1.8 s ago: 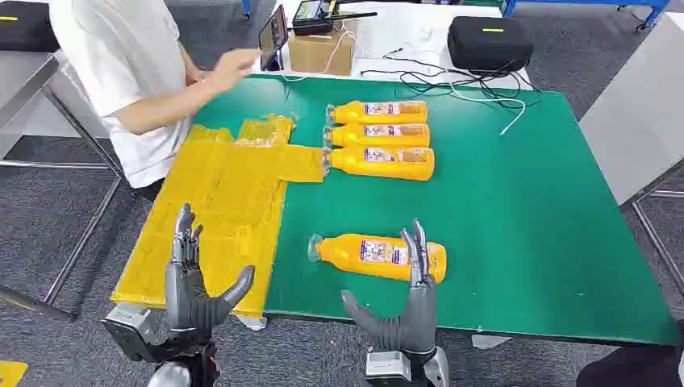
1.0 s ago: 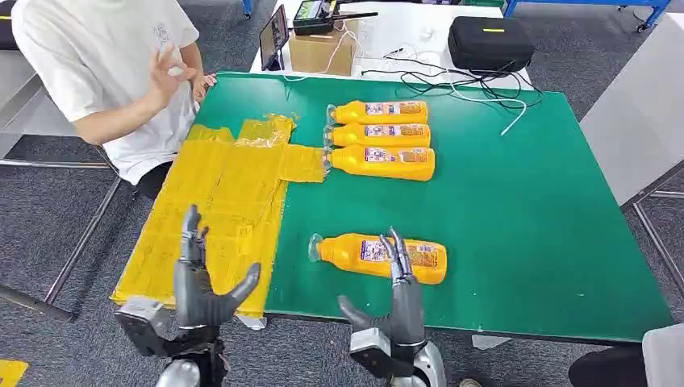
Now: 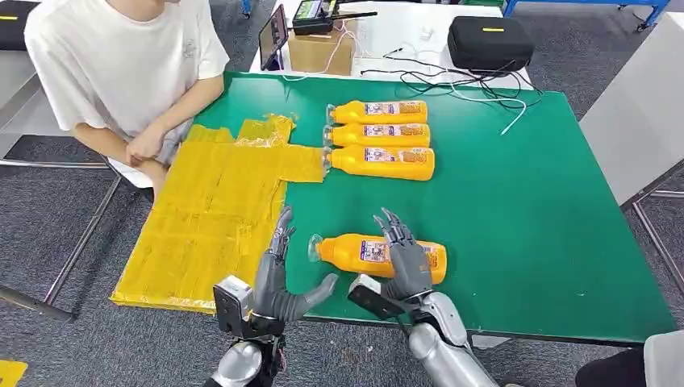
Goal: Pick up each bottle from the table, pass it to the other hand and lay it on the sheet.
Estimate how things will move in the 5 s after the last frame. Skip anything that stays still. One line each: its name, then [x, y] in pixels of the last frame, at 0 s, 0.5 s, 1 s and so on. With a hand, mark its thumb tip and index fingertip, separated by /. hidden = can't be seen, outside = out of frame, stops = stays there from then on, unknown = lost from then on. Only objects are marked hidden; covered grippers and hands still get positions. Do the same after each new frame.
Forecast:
orange detergent bottle: [381, 257] [381, 257] [381, 256] [382, 253] [383, 252] [384, 251] [386, 247] [394, 237] [399, 233] [403, 228] [345, 243]
left robot hand: [335, 276]/[290, 207] [328, 275]/[281, 204] [321, 272]/[271, 200] [314, 267]/[262, 197] [308, 267]/[255, 198] [303, 270]/[251, 204] [303, 270]/[252, 203] [305, 268]/[254, 203] [310, 280]/[263, 212] [315, 291]/[271, 221] [334, 311]/[294, 247]
right robot hand: [367, 281]/[375, 217] [371, 282]/[379, 221] [376, 282]/[382, 224] [383, 281]/[385, 224] [392, 275]/[393, 219] [400, 274]/[401, 219] [408, 269]/[412, 222] [417, 264]/[422, 225] [417, 265]/[425, 222] [418, 265]/[427, 219] [359, 278]/[370, 225]
seated person's hand, left in image: [167, 176]/[160, 199] [169, 175]/[164, 194] [171, 176]/[167, 192] [168, 182]/[163, 198] [166, 184]/[161, 200] [166, 184]/[160, 200] [166, 184]/[161, 200] [166, 177]/[162, 192] [163, 139]/[164, 150] [160, 102]/[166, 107] [188, 21]/[197, 25]
seated person's hand, right in image: [133, 150]/[133, 164] [143, 148]/[148, 162] [151, 147]/[160, 161] [150, 144]/[160, 159] [150, 143]/[158, 158] [150, 143]/[158, 158] [151, 144]/[159, 159] [151, 145]/[160, 160] [150, 144]/[158, 158] [149, 142]/[156, 156] [155, 142]/[159, 154]

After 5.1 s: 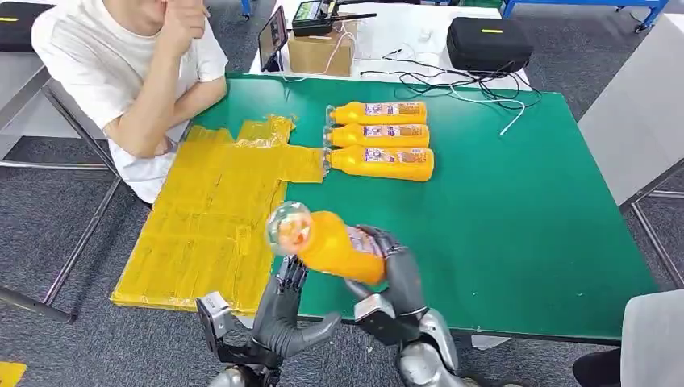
orange detergent bottle: [333, 246] [303, 261] [281, 267] [272, 259] [263, 250] [245, 242] [224, 234] [223, 230] [233, 229] stops
orange detergent bottle: [382, 163] [382, 163] [382, 163] [382, 163] [382, 163] [382, 163] [382, 163] [382, 163] [382, 163] [381, 184] [380, 219]
left robot hand: [338, 315]/[298, 252] [329, 303]/[293, 230] [318, 290]/[283, 218] [305, 279]/[267, 221] [291, 268]/[250, 223] [270, 257]/[237, 219] [253, 245]/[228, 209] [258, 242]/[241, 200] [274, 246]/[267, 193] [274, 249]/[261, 189] [264, 250]/[235, 186]
right robot hand: [347, 280]/[358, 227] [328, 292]/[327, 240] [318, 301]/[313, 247] [322, 306]/[325, 244] [325, 311]/[336, 241] [344, 306]/[357, 234] [355, 298]/[366, 230] [357, 297]/[367, 231] [360, 296]/[371, 231] [363, 300]/[376, 234] [366, 305]/[380, 240]
seated person's hand, left in image: [193, 5]/[203, 9] [230, 61]/[238, 62] [252, 94]/[258, 94] [251, 94]/[256, 94] [250, 93]/[255, 93] [248, 93]/[254, 93] [249, 91]/[255, 92] [274, 105]/[284, 105] [317, 130]/[332, 126] [326, 157]/[341, 157] [313, 186]/[325, 193]
second person's hand: outside outside outside outside [680, 254]/[667, 280] [650, 210]/[609, 227] [618, 181]/[564, 195] outside outside outside outside

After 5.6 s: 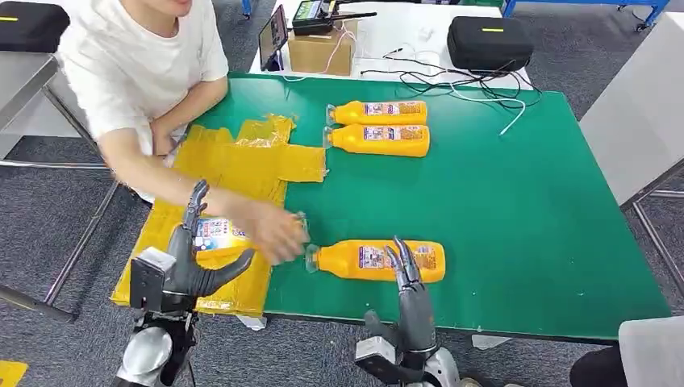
orange detergent bottle: [237, 233] [226, 182] [227, 143] stops
orange detergent bottle: [378, 261] [377, 254] [379, 244] [379, 246] [379, 245] [374, 246] [366, 251] [363, 249] [383, 222] [321, 241] [274, 253]
left robot hand: [251, 252]/[204, 183] [251, 268]/[203, 198] [251, 263]/[205, 195] [250, 260]/[202, 192] [250, 264]/[202, 196] [251, 271]/[204, 204] [254, 275]/[208, 211] [258, 279]/[214, 218] [271, 283]/[229, 228] [300, 282]/[258, 219] [322, 279]/[282, 211]
right robot hand: [369, 312]/[386, 247] [391, 270]/[419, 212] [401, 266]/[405, 210] [394, 274]/[394, 218] [395, 272]/[397, 215] [395, 270]/[398, 218] [392, 273]/[392, 230] [391, 273]/[392, 234] [403, 257]/[417, 206] [357, 272]/[354, 219] [319, 283]/[304, 227]
seated person's hand, left in image: [297, 221]/[307, 237] [198, 163]/[213, 188] [203, 129]/[222, 151] [194, 152]/[215, 165] [193, 158]/[212, 168] [190, 156]/[206, 165] [181, 155]/[196, 163] [162, 150]/[175, 159] [104, 133]/[110, 150] [135, 152]/[137, 169] [164, 147]/[164, 161]

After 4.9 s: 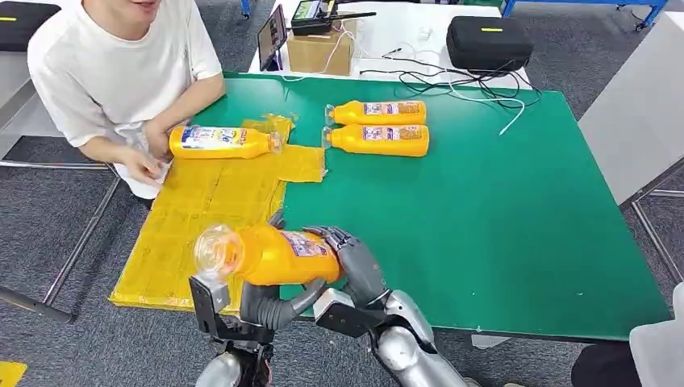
orange detergent bottle: [273, 255] [278, 241] [269, 235] [267, 220] [247, 226] [226, 232] [222, 228] [222, 220] [220, 211] [219, 202] [212, 173]
orange detergent bottle: [378, 140] [378, 140] [378, 140] [378, 140] [385, 197] [391, 255] [391, 267] stops
left robot hand: [323, 281]/[281, 212] [321, 269]/[284, 207] [312, 258]/[273, 214] [302, 247]/[254, 212] [274, 245]/[238, 210] [245, 242]/[221, 209] [241, 239]/[223, 200] [238, 247]/[217, 193] [232, 264]/[203, 188] [226, 280]/[189, 184] [249, 295]/[215, 215]
right robot hand: [320, 284]/[305, 229] [315, 278]/[301, 220] [306, 278]/[291, 214] [280, 291]/[300, 218] [310, 286]/[324, 221] [339, 281]/[347, 223] [342, 278]/[347, 221] [349, 281]/[359, 222] [363, 287]/[383, 226] [376, 293]/[406, 230] [405, 286]/[428, 226]
seated person's hand, left in image: [160, 168]/[159, 184] [176, 63]/[184, 68] [275, 82]/[282, 70] [346, 130]/[364, 121] [349, 187]/[371, 179] [351, 243]/[377, 237] [246, 136]/[261, 132] [189, 101]/[194, 106] [183, 142]/[180, 159] [176, 183]/[166, 212] [171, 153]/[170, 183]
second person's hand: outside outside outside outside outside [636, 237]/[577, 258] [654, 202]/[603, 215] outside outside outside outside

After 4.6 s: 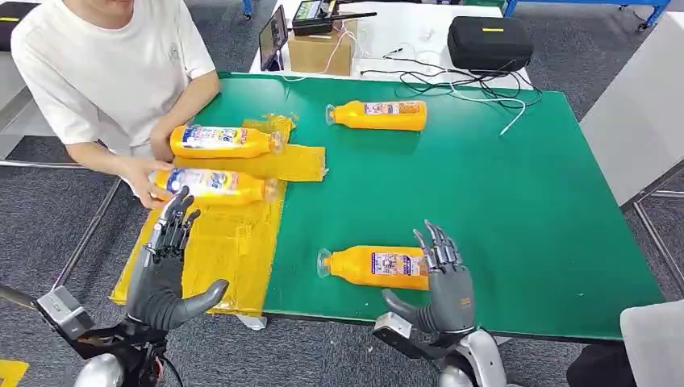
orange detergent bottle: [211, 187] [213, 170] stops
orange detergent bottle: [391, 266] [391, 266] [392, 254] [400, 249] [408, 243] [384, 236] [351, 206] [316, 216] [264, 259] [261, 263] [255, 246]
left robot hand: [226, 282]/[187, 187] [254, 298]/[222, 222] [256, 283]/[231, 219] [255, 288]/[227, 225] [253, 292]/[224, 230] [245, 278]/[208, 222] [252, 277]/[201, 222] [293, 285]/[254, 219] [300, 288]/[263, 219] [301, 280]/[278, 230] [284, 264]/[259, 219]
right robot hand: [386, 292]/[416, 230] [410, 284]/[431, 224] [392, 280]/[398, 223] [404, 273]/[408, 224] [417, 266]/[419, 224] [400, 267]/[399, 223] [365, 242]/[371, 191] [331, 252]/[337, 201] [298, 291]/[285, 238] [293, 298]/[282, 244] [295, 297]/[290, 241]
seated person's hand, left in image: [171, 167]/[167, 199] [171, 150]/[171, 179] [143, 179]/[153, 196] [144, 179]/[154, 196] [145, 180]/[155, 196] [133, 167]/[146, 180] [161, 82]/[173, 97] [195, 64]/[207, 72] [221, 32]/[232, 33] [224, 42]/[234, 47] [233, 43]/[242, 49]
seated person's hand, right in image: [153, 144]/[162, 160] [151, 138]/[160, 153] [151, 139]/[160, 155] [151, 139]/[160, 156] [151, 140]/[160, 156] [148, 143]/[156, 160] [148, 141]/[156, 158] [147, 138]/[156, 155] [108, 137]/[111, 146] [111, 125]/[115, 136] [122, 131]/[123, 144]

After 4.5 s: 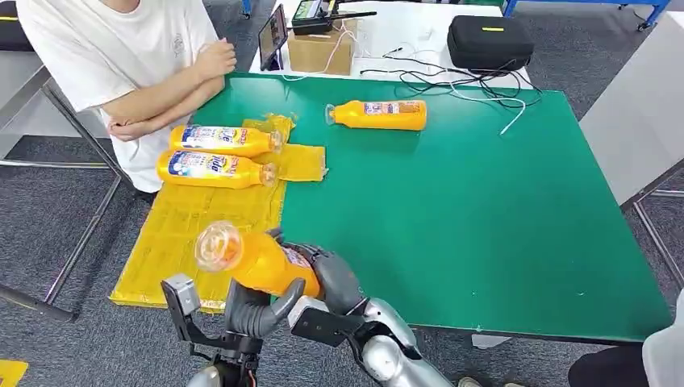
orange detergent bottle: [261, 263] [255, 246] [249, 229] [222, 227] [220, 221] [229, 225] [235, 228] [231, 224] [204, 202] [201, 197] [200, 197]
orange detergent bottle: [378, 113] [378, 113] [378, 113] [378, 113] [403, 172] [380, 232] [366, 267] [366, 267] [366, 266] stops
left robot hand: [301, 280]/[278, 230] [284, 264]/[259, 219] [267, 248]/[240, 207] [254, 234]/[233, 200] [256, 229]/[237, 198] [262, 240]/[253, 190] [258, 230]/[240, 166] [241, 204]/[193, 135] [234, 235]/[177, 174] [227, 254]/[171, 197] [229, 256]/[174, 199]
right robot hand: [293, 298]/[282, 244] [295, 297]/[290, 241] [298, 295]/[298, 237] [303, 288]/[306, 224] [308, 285]/[308, 226] [310, 286]/[312, 226] [311, 291]/[319, 228] [318, 298]/[336, 230] [364, 288]/[377, 227] [394, 295]/[401, 238] [396, 291]/[403, 238]
seated person's hand, left in image: [224, 42]/[234, 47] [233, 43]/[242, 49] [242, 44]/[250, 51] [348, 110]/[367, 101] [369, 167]/[399, 163] [337, 224]/[373, 219] [285, 238]/[314, 239] [208, 196]/[213, 211] [166, 183]/[162, 205] [168, 177]/[164, 198] [158, 179]/[158, 201]
seated person's hand, right in image: [111, 125]/[115, 136] [122, 131]/[123, 144] [133, 137]/[130, 153] [152, 142]/[156, 157] [156, 145]/[160, 159] [157, 147]/[161, 161] [156, 146]/[161, 160] [154, 142]/[160, 158] stops
second person's hand: outside outside [675, 242]/[629, 243] [631, 197]/[572, 217] [622, 187]/[571, 208] outside outside outside outside outside outside

